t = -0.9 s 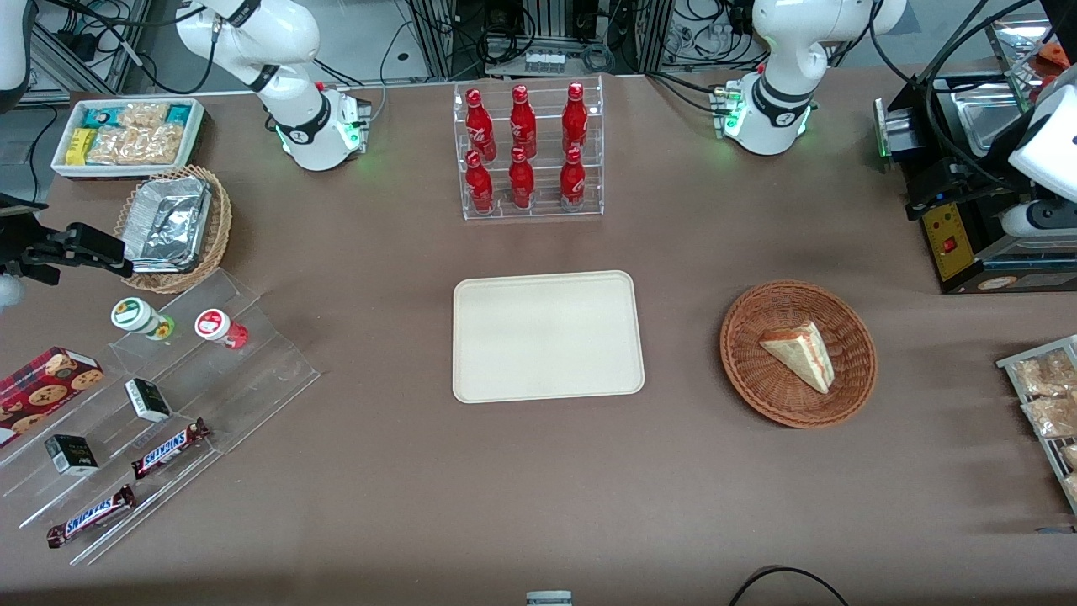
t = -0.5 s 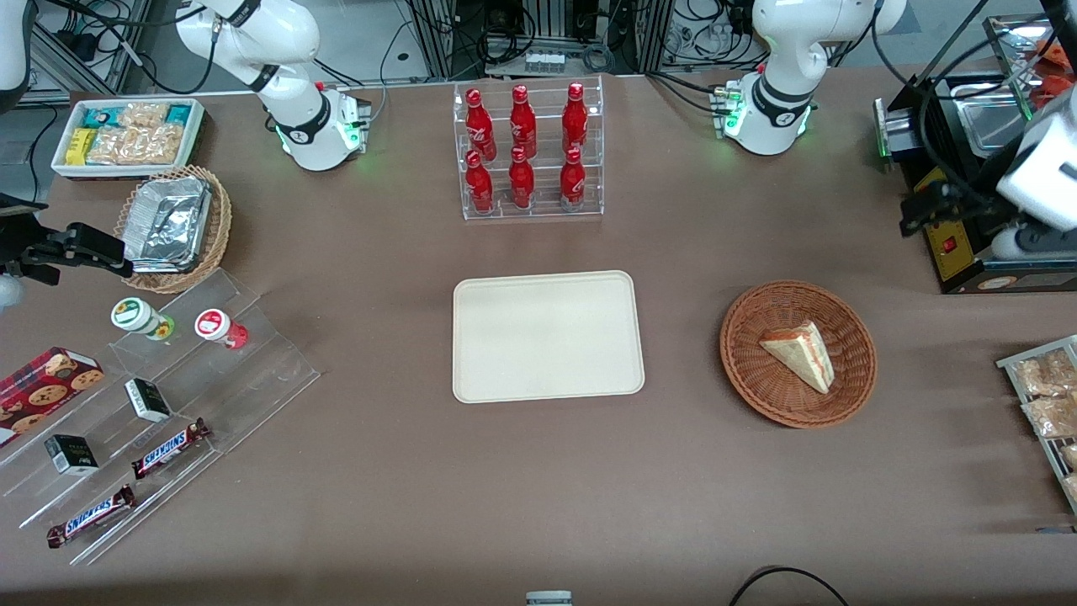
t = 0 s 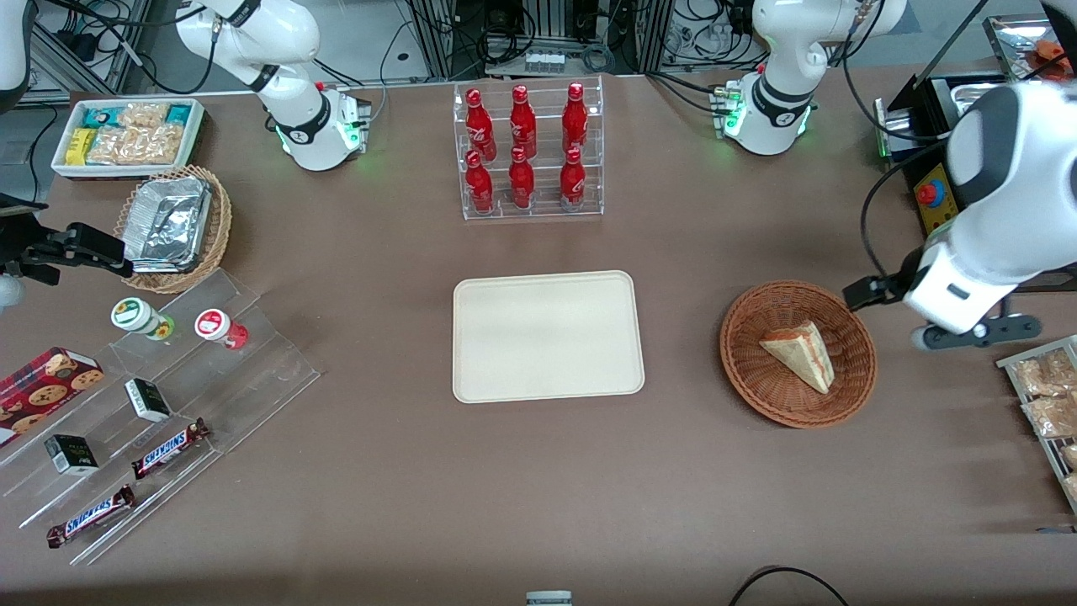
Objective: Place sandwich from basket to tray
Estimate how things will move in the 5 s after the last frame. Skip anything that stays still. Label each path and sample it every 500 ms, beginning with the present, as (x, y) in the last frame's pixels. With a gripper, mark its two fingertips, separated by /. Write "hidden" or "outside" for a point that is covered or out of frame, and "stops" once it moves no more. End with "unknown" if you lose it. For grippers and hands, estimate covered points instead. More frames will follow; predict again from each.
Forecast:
triangular sandwich: (801, 353) (801, 353) (801, 353) (801, 353) (801, 353) (809, 341) (777, 333) (693, 332) (610, 330) (557, 336) (543, 339)
gripper: (853, 305)/(914, 296) (817, 337)/(863, 316) (800, 343)/(837, 318) (793, 350)/(828, 325) (791, 352)/(819, 331) (805, 339)/(815, 332) (790, 304)/(798, 300) (667, 294)/(676, 292) (586, 294)/(594, 293) (546, 313)/(553, 313) (536, 320)/(545, 319)

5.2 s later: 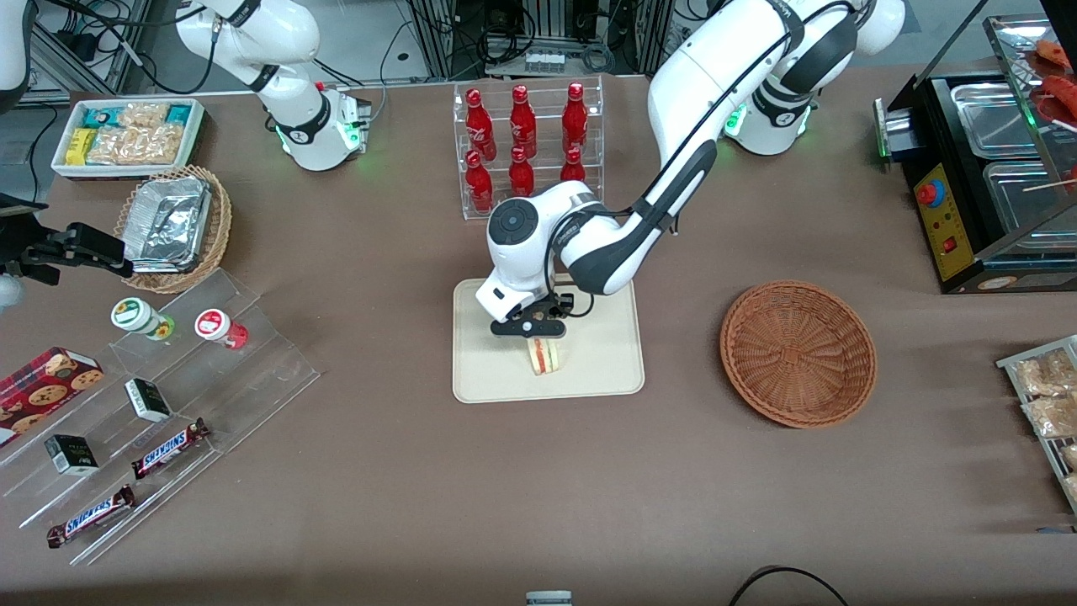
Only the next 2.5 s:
gripper: (530, 321)/(551, 320) (513, 319)/(559, 318) (536, 283)/(590, 274) (629, 265)/(689, 247) (753, 248)/(821, 235) (870, 224)/(942, 222)

